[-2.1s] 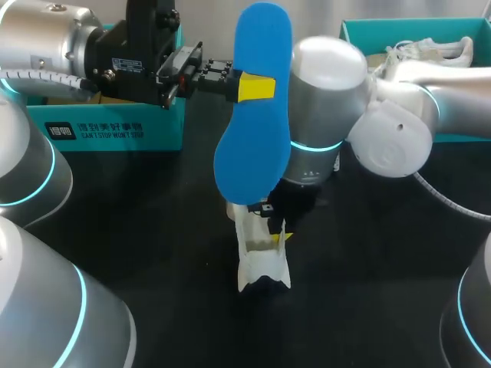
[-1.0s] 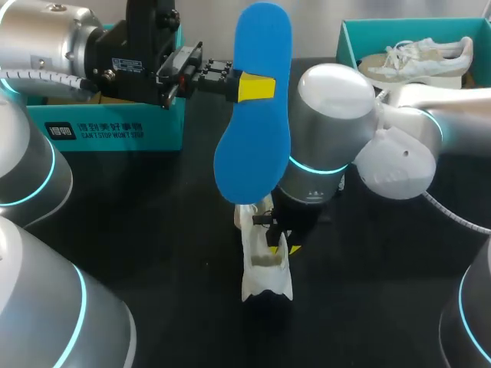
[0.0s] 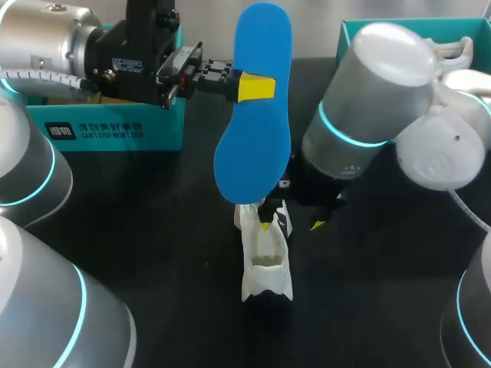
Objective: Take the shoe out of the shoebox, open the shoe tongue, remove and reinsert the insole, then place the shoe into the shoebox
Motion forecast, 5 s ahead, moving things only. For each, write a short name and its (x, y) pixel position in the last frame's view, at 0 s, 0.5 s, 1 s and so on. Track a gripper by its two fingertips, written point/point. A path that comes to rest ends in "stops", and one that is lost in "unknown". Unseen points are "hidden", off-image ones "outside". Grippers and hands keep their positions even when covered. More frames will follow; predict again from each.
black and blue insole: (255, 108) (255, 108) (255, 108) (255, 108) (255, 108) (255, 106) (249, 96) (239, 94) (240, 94) (237, 103) (231, 110)
robot's left gripper: (273, 91)/(273, 93) (273, 91)/(273, 93) (273, 91)/(273, 93) (273, 91)/(273, 93) (273, 91)/(273, 93) (273, 91)/(273, 93) (260, 85)/(259, 88) (245, 89)/(244, 93) (245, 93)/(245, 97) (246, 106)/(246, 110) (244, 127)/(244, 129)
robot's right gripper: (265, 233)/(306, 231) (282, 226)/(323, 227) (291, 181)/(326, 189) (305, 170)/(330, 183) (295, 146)/(309, 164) (295, 144)/(299, 167) (294, 132)/(296, 163) stops

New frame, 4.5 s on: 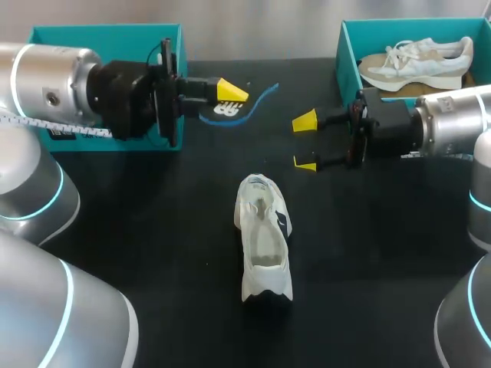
black and blue insole: (237, 103) (231, 110) (226, 117) (225, 128) (227, 138) (230, 144) (232, 147) (233, 149) (237, 149) (239, 148) (240, 145)
robot's left gripper: (246, 106)/(246, 110) (244, 127)/(244, 129) (235, 146)/(235, 147) (232, 147)/(232, 148) (239, 160)/(239, 161) (242, 168)/(242, 170) (243, 176)/(243, 177) (247, 170)/(247, 171) (251, 168)/(251, 169) stops
robot's right gripper: (292, 134)/(294, 165) (292, 133)/(294, 164) (292, 133)/(294, 164) (293, 133)/(294, 164) (278, 118)/(281, 149) (270, 119)/(276, 151) (255, 113)/(262, 146) (242, 117)/(249, 151) (234, 129)/(238, 145) (235, 137)/(237, 147) (237, 139)/(238, 144)

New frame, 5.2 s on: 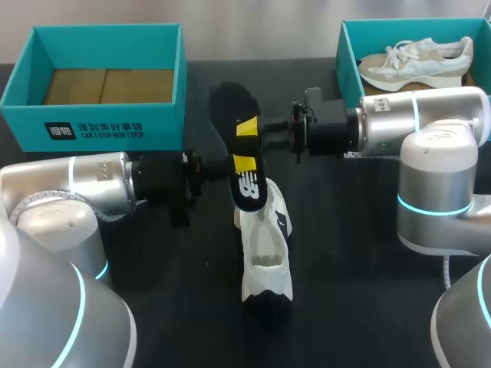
black and blue insole: (241, 143) (241, 148) (241, 145) (241, 150) (240, 155) stops
robot's left gripper: (254, 170)/(254, 171) (253, 170)/(253, 171) (253, 170)/(253, 171) (231, 147)/(229, 164) (204, 131)/(190, 156) (204, 110)/(184, 141) (225, 70)/(193, 99) (249, 71)/(207, 93) (258, 85)/(210, 93) (242, 85)/(195, 97) (223, 100)/(182, 121)
robot's right gripper: (237, 137)/(238, 145) (236, 139)/(238, 147) (237, 142)/(238, 143) (239, 148)/(239, 150) (236, 153)/(236, 154) stops

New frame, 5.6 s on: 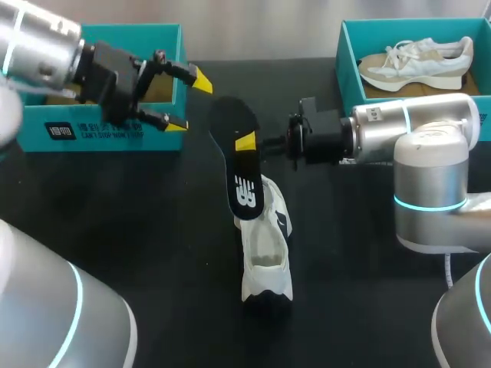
black and blue insole: (239, 155) (239, 155) (239, 155) (239, 155) (239, 155) (239, 155) (239, 155) (239, 156) (239, 154) (226, 162) (210, 174)
robot's left gripper: (210, 96)/(188, 129) (195, 100)/(192, 137) (195, 110)/(197, 144) (214, 125)/(215, 158) (231, 132)/(232, 148) (237, 133)/(237, 145) (240, 134)/(240, 140) (241, 136)/(241, 140) (242, 136)/(242, 138) (232, 142)/(232, 144) (216, 154)/(216, 156)
robot's right gripper: (236, 152)/(236, 154) (236, 152)/(236, 154) (236, 152)/(236, 154) (236, 152)/(236, 154) (236, 152)/(236, 154) (236, 152)/(236, 154) (236, 152)/(236, 154) (236, 152)/(236, 154) (237, 151)/(237, 154) (248, 147)/(256, 165) (260, 142)/(269, 164)

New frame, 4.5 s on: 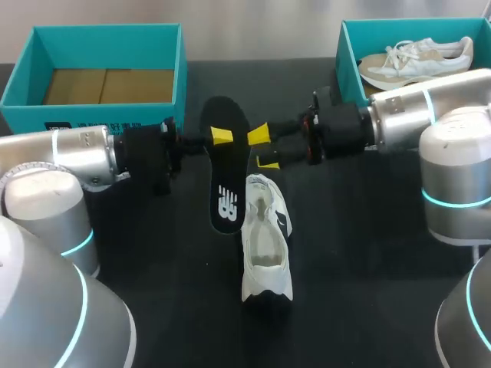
black and blue insole: (226, 162) (210, 174) (195, 180) (190, 187) (186, 195) (185, 226) (186, 271) (197, 301) (206, 288) (214, 294) (224, 291)
robot's left gripper: (232, 142)/(232, 144) (216, 154)/(216, 156) (205, 157)/(205, 159) (203, 161)/(203, 163) (195, 168)/(195, 170) (202, 191)/(202, 193) (209, 242)/(208, 245) (222, 274)/(221, 277) (226, 275)/(226, 279) (235, 280)/(235, 284) (243, 277)/(242, 281)
robot's right gripper: (248, 147)/(256, 165) (260, 142)/(269, 164) (270, 165)/(282, 170) (273, 166)/(285, 165) (283, 186)/(295, 175) (293, 205)/(304, 188) (312, 252)/(323, 225) (308, 261)/(320, 234) (306, 287)/(314, 252) (303, 285)/(309, 247) (298, 280)/(302, 242)

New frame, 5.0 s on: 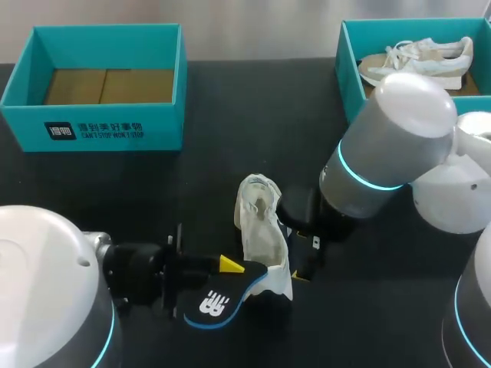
black and blue insole: (224, 291) (230, 285) (237, 278) (239, 274) (241, 269) (250, 266) (257, 265) (259, 261) stops
robot's left gripper: (243, 277)/(242, 281) (248, 271)/(248, 274) (254, 265)/(253, 269) (255, 262)/(254, 266) (254, 259)/(254, 262) (265, 258)/(265, 261) (271, 259)/(271, 262) (270, 258)/(270, 261) stops

